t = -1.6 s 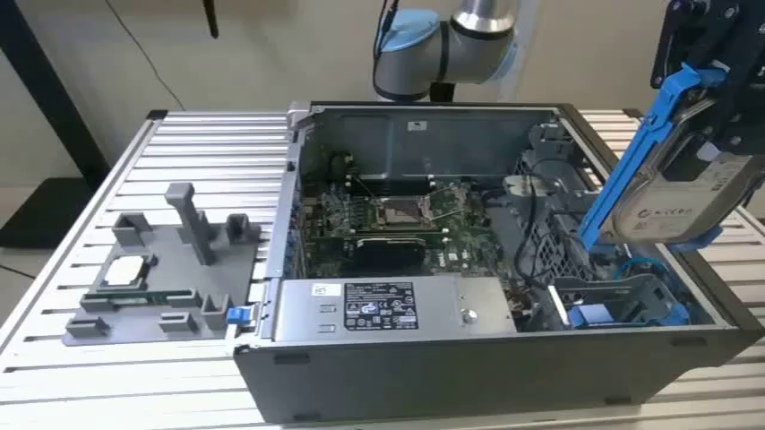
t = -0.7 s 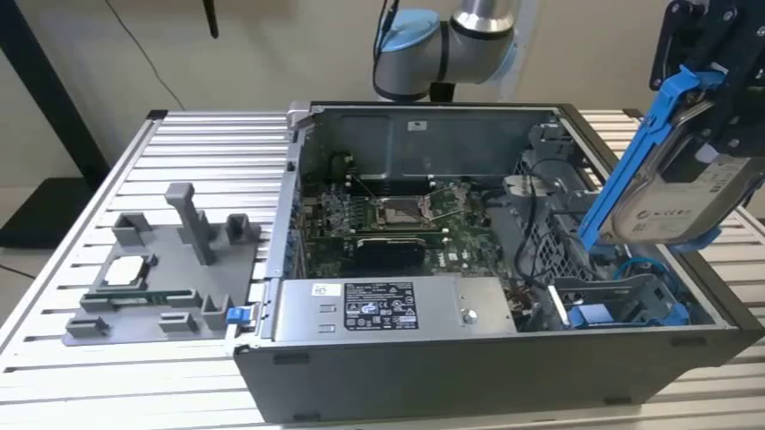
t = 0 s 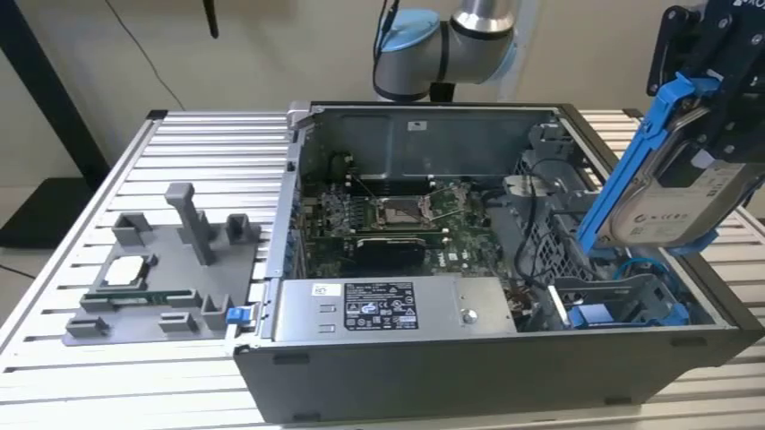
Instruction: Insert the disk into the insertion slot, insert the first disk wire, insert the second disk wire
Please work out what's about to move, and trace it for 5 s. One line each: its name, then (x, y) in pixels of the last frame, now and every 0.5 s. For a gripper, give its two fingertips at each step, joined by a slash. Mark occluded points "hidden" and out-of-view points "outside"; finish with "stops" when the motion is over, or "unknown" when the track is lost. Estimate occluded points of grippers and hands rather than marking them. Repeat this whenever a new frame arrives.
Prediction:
hard disk in blue caddy: (683, 173) (680, 178) (678, 182) (675, 187) (673, 191) (671, 196) (667, 204) (662, 212) (657, 220) (654, 226) (650, 233)
gripper: (663, 172)/(663, 172) (661, 175)/(661, 175) (657, 181)/(657, 181) (654, 188)/(654, 188) (654, 188)/(654, 188) (653, 193)/(653, 193) (648, 202)/(648, 202) (642, 211)/(642, 211) (637, 219)/(637, 219) (635, 226)/(635, 226) (633, 233)/(633, 233)

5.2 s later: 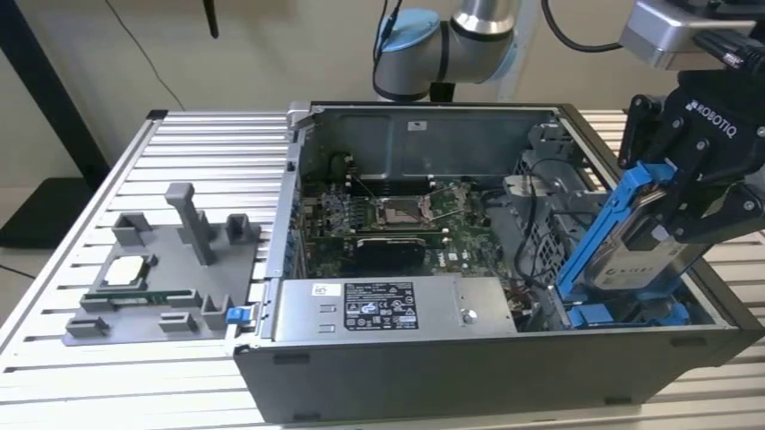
hard disk in blue caddy: (649, 235) (647, 238) (645, 242) (640, 250) (636, 258) (630, 266) (625, 274) stops
gripper: (631, 234)/(631, 234) (629, 238)/(629, 238) (626, 242)/(626, 242) (622, 249)/(622, 249) (617, 256)/(617, 256) (616, 258)/(616, 258) (601, 213)/(651, 289) (601, 213)/(651, 289) (601, 213)/(651, 288) (611, 252)/(611, 252) (608, 247)/(608, 247)

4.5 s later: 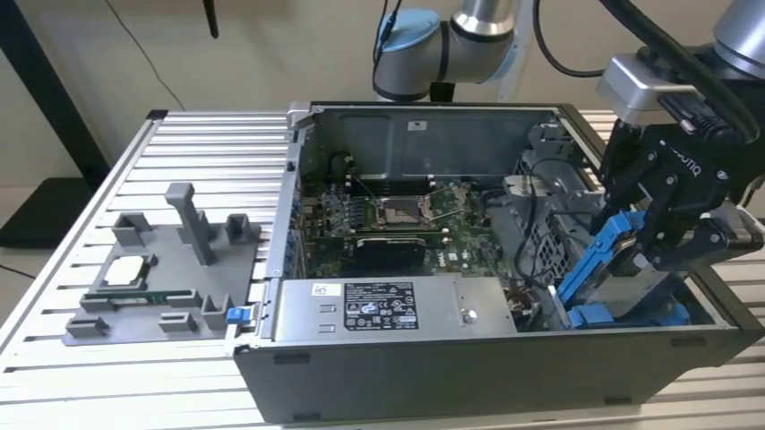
hard disk in blue caddy: (623, 272) (625, 270) (626, 267) (628, 265) (618, 281) (601, 309) (594, 320) stops
gripper: (611, 252)/(611, 252) (608, 247)/(608, 247) (610, 250)/(610, 250) (612, 246)/(612, 246) (614, 245)/(614, 245) (601, 200)/(648, 278) (604, 193)/(653, 272) (609, 187)/(657, 266) (608, 180)/(654, 256) (602, 173)/(647, 244) (602, 171)/(646, 242)

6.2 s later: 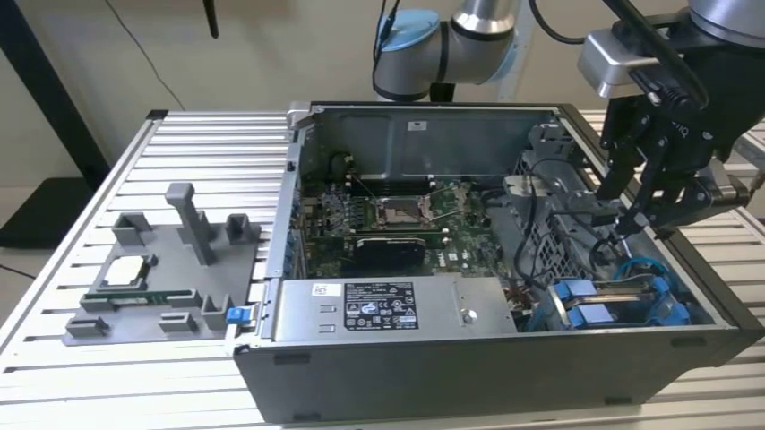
gripper: (602, 171)/(647, 241) (604, 170)/(649, 240) (606, 169)/(651, 239) (601, 170)/(645, 240) (594, 174)/(635, 242) (602, 214)/(602, 214) (602, 213)/(602, 213) (602, 213)/(602, 213) (602, 214)/(602, 214) (606, 216)/(606, 216) (616, 223)/(616, 223)

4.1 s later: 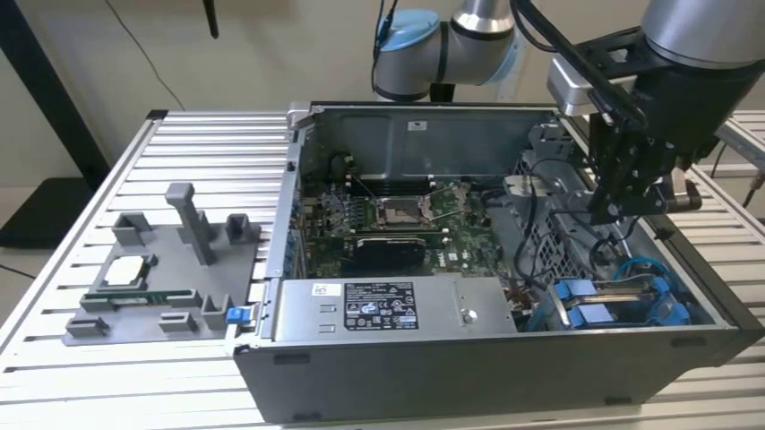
black disk cable with connector: (582, 215) (584, 218) (586, 220) (588, 223) (591, 225) (594, 228) (597, 230) (600, 232) (602, 234) (605, 236) (607, 238)
gripper: (602, 214)/(602, 214) (608, 217)/(608, 217) (618, 225)/(618, 225) (614, 230)/(614, 230) (621, 235)/(621, 235) (624, 241)/(624, 241) (629, 248)/(629, 248) (635, 252)/(635, 252) (635, 257)/(635, 257) (637, 260)/(637, 260) (638, 266)/(638, 266)

